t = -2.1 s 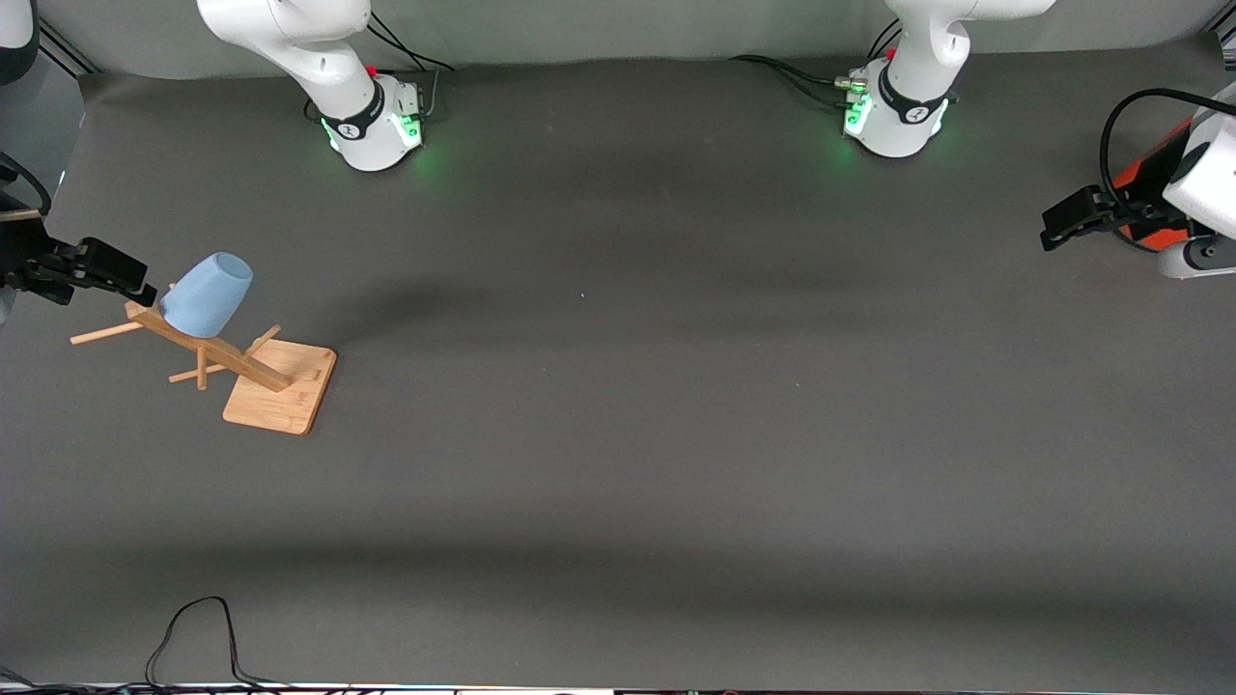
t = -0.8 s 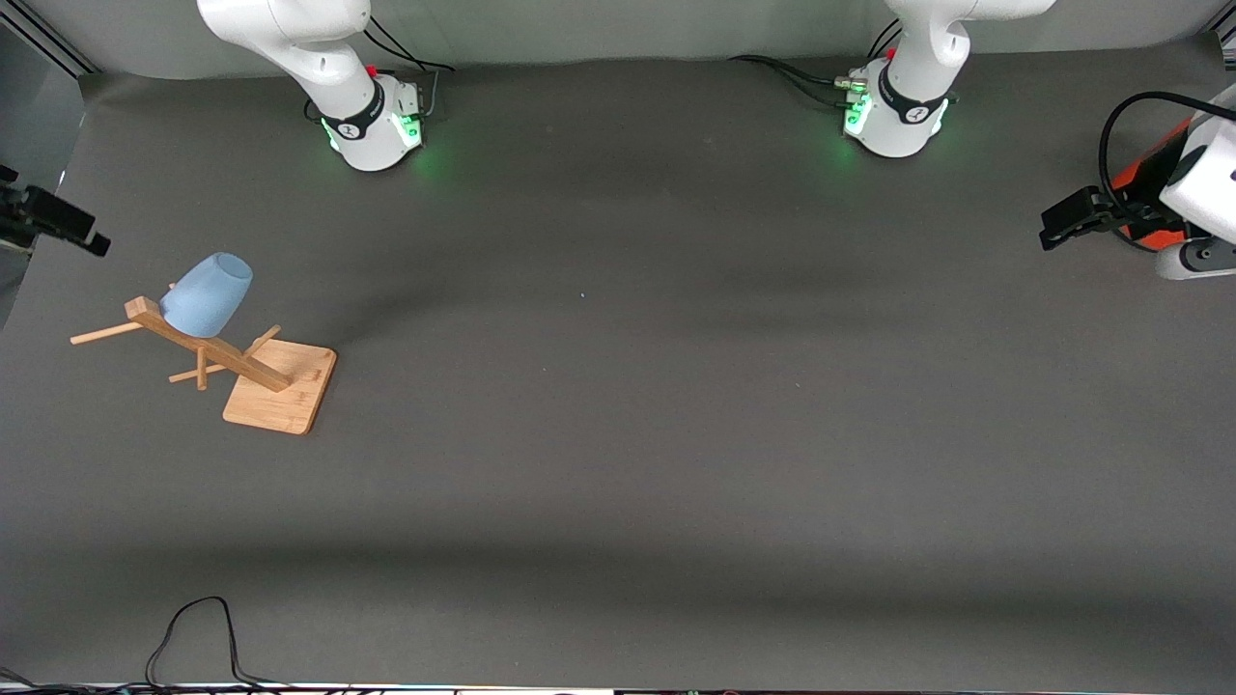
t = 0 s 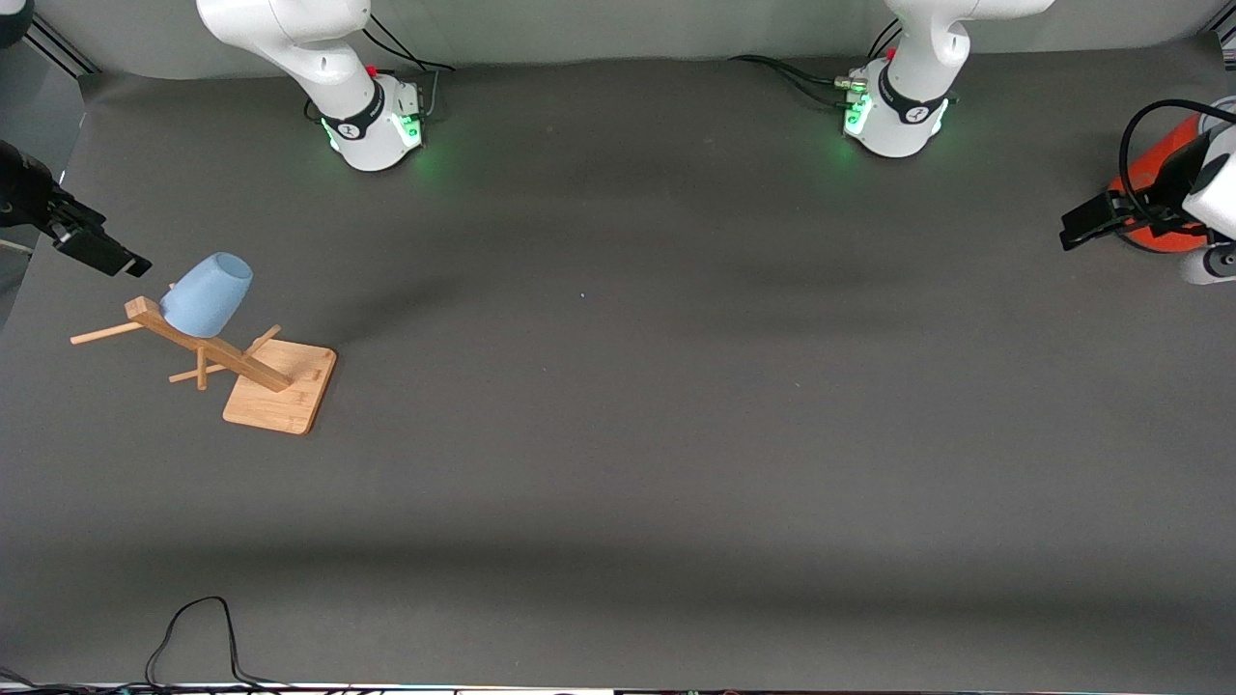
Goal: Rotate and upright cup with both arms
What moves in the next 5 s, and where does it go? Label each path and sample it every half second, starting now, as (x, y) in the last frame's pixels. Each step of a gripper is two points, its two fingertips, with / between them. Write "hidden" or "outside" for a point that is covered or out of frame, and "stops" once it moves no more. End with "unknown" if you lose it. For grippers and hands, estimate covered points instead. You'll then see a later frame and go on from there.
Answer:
light blue cup: (207, 293) (207, 294) (209, 297) (210, 295) (253, 282) (355, 253) (458, 224) (575, 239) (646, 284) (675, 316) (686, 320)
robot's left gripper: (1067, 243)/(1149, 230) (1089, 247)/(1176, 233) (1086, 274)/(1172, 262) (1086, 286)/(1170, 278) (1117, 307)/(1199, 296) (1119, 324)/(1199, 312) (1102, 324)/(1182, 314) (1093, 321)/(1174, 313) stops
robot's right gripper: (102, 226)/(144, 268) (152, 265)/(187, 306) (194, 285)/(222, 324) (200, 289)/(224, 323) (206, 270)/(233, 302) (251, 214)/(281, 247) (389, 182)/(422, 218) (563, 225)/(589, 268) (653, 283)/(666, 326) (664, 301)/(670, 341) (674, 304)/(677, 343)

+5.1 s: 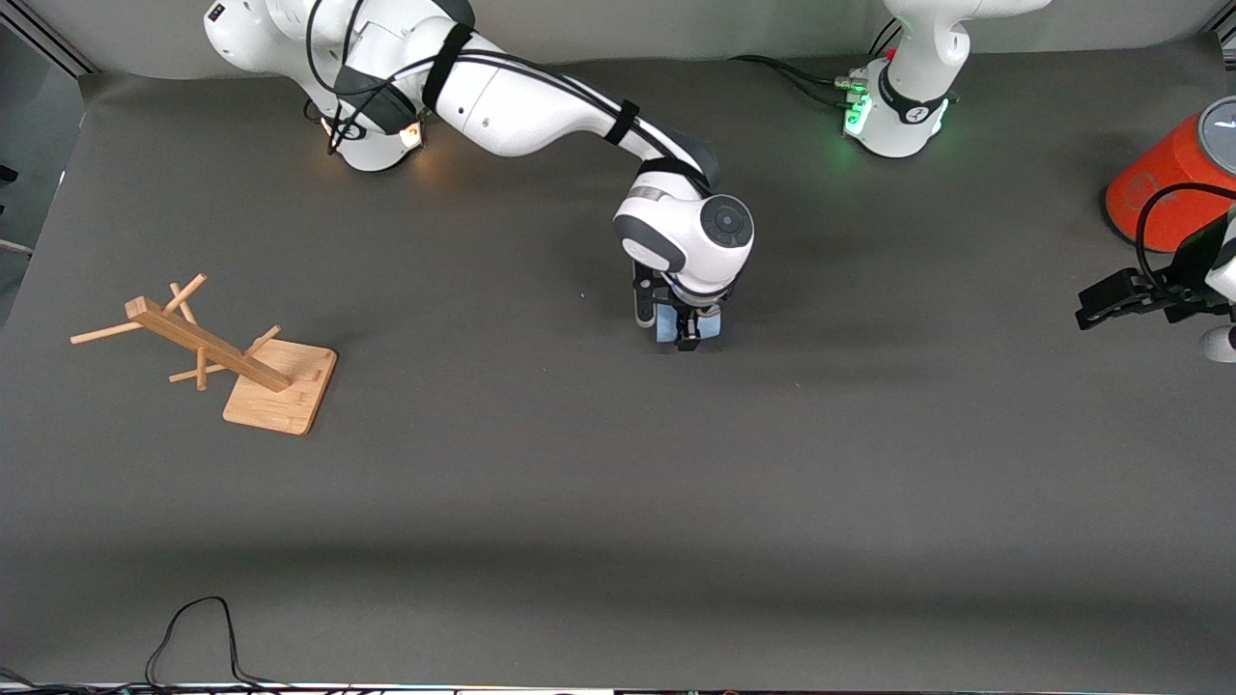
robot's left gripper: (1084, 322)/(1165, 316) (1079, 328)/(1159, 321) (1075, 329)/(1155, 323) (1050, 340)/(1126, 335) (943, 330)/(1026, 333) (763, 342)/(832, 341) (669, 330)/(724, 332) (658, 319)/(703, 326) (658, 305)/(695, 315) (670, 304)/(700, 318) (687, 313)/(695, 317)
robot's right gripper: (676, 303)/(678, 342) (681, 299)/(684, 343) (684, 276)/(688, 328) (547, 240)/(572, 299) (344, 225)/(394, 272) (151, 250)/(218, 275) (68, 279)/(142, 287) (74, 289)/(147, 295) (82, 292)/(156, 297) (81, 296)/(155, 301) (80, 302)/(156, 301)

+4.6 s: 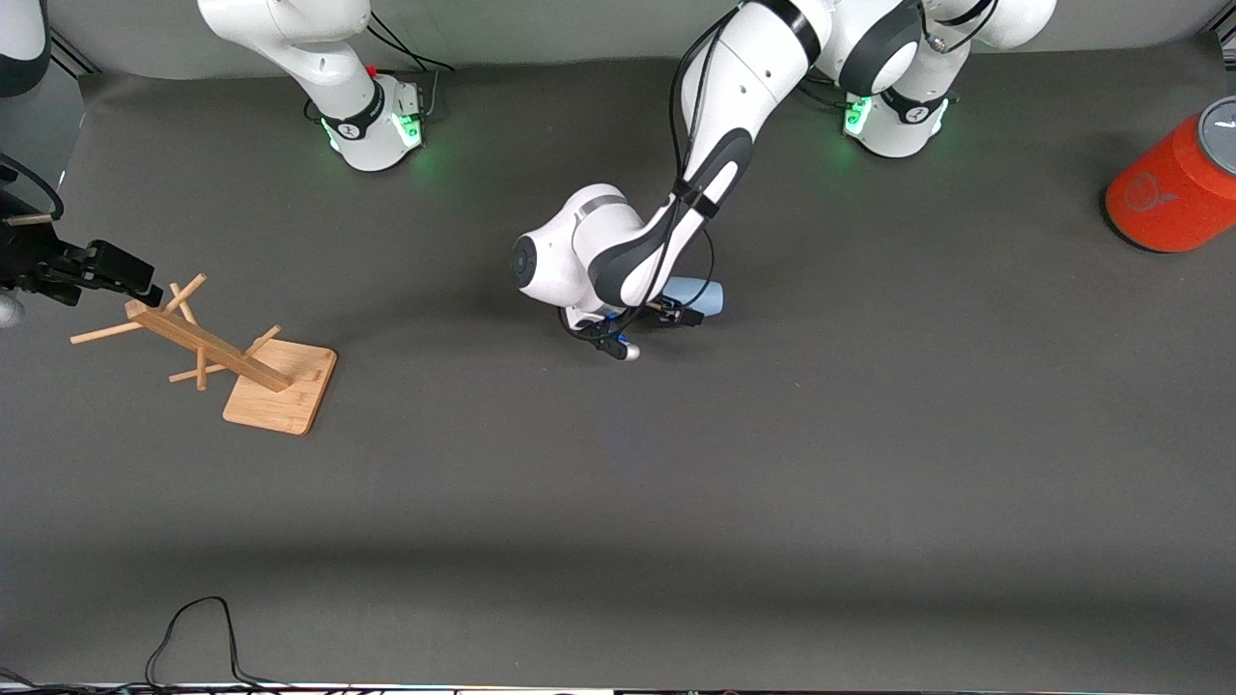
light blue cup: (691, 299) (693, 299) (690, 303) (690, 338) (703, 351) (689, 376) (675, 381) (675, 379) (686, 376) stops
robot's left gripper: (674, 305)/(700, 317) (692, 314)/(695, 316) (694, 315)/(697, 316) (712, 349)/(716, 349) (727, 358)/(733, 358) (709, 395)/(714, 395) (685, 386)/(689, 387) (690, 390)/(694, 390) (676, 391)/(713, 394) (695, 396)/(753, 394) (739, 390)/(805, 388)
robot's right gripper: (81, 298)/(156, 300) (80, 302)/(156, 301) (82, 303)/(158, 302) (98, 311)/(172, 309) (101, 317)/(177, 315) (93, 321)/(169, 319) (86, 325)/(163, 322) (84, 327)/(161, 325) stops

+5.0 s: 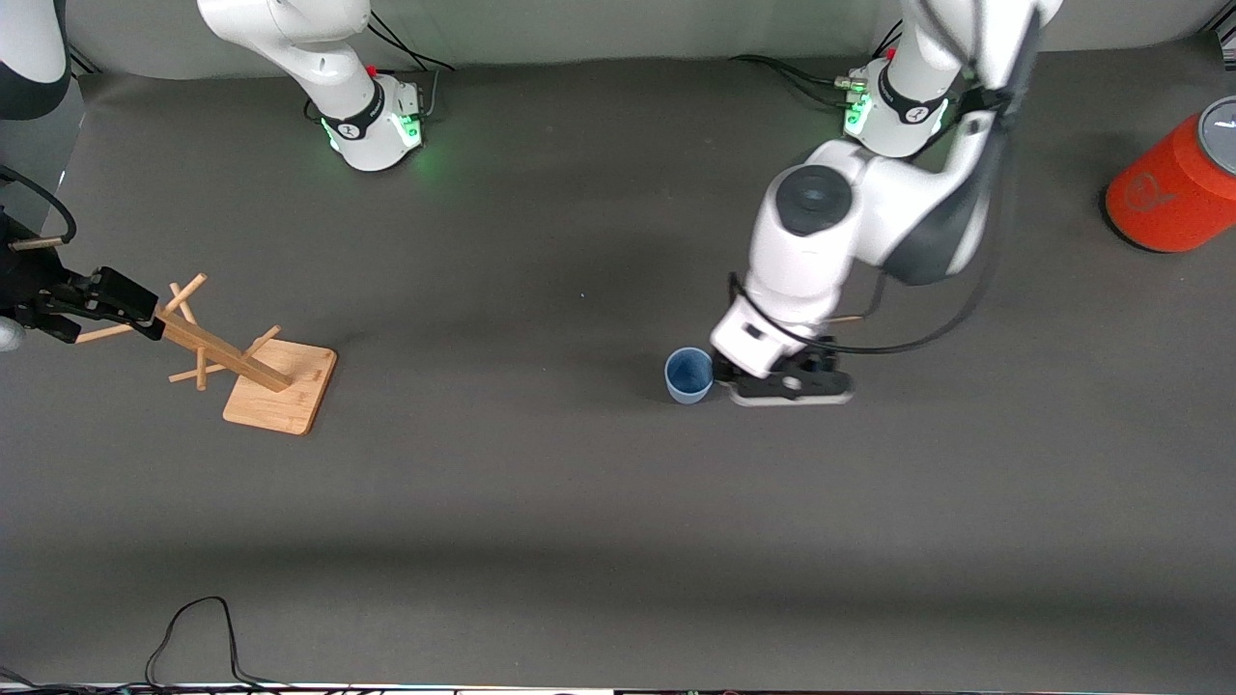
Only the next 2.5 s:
robot's left gripper: (731, 389)/(796, 387) (878, 374)/(953, 365) (1026, 292)/(1112, 286) (1055, 270)/(1138, 260) (1012, 284)/(1089, 278) (1055, 278)/(1137, 270)

